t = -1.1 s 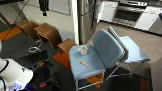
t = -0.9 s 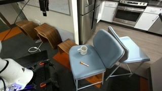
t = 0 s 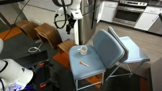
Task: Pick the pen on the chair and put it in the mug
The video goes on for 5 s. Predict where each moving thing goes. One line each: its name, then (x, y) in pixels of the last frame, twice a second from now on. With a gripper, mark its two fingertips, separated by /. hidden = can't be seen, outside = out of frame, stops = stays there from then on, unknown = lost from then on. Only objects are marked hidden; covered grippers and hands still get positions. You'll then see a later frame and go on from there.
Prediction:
gripper: (69, 33)/(72, 28) (73, 43)/(77, 38) (77, 51)/(81, 46) (78, 58)/(81, 52) (82, 61)/(85, 57) (80, 61)/(83, 57) (78, 61)/(81, 57) (78, 62)/(81, 57) (79, 65)/(83, 60) (80, 63)/(82, 61) (80, 61)/(81, 60)

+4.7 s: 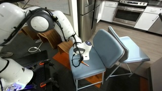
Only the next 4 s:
orange and white pen: (85, 63) (83, 61) (81, 55) (81, 52) (80, 48) (81, 48) (82, 49) (83, 50) (84, 49)
gripper: (81, 62)/(81, 61) (80, 60)/(80, 59) (77, 53)/(78, 53) (77, 48)/(78, 47) (76, 44)/(76, 43) (76, 44)/(77, 43) (79, 45)/(80, 44) (80, 46)/(82, 42) (80, 46)/(83, 42)

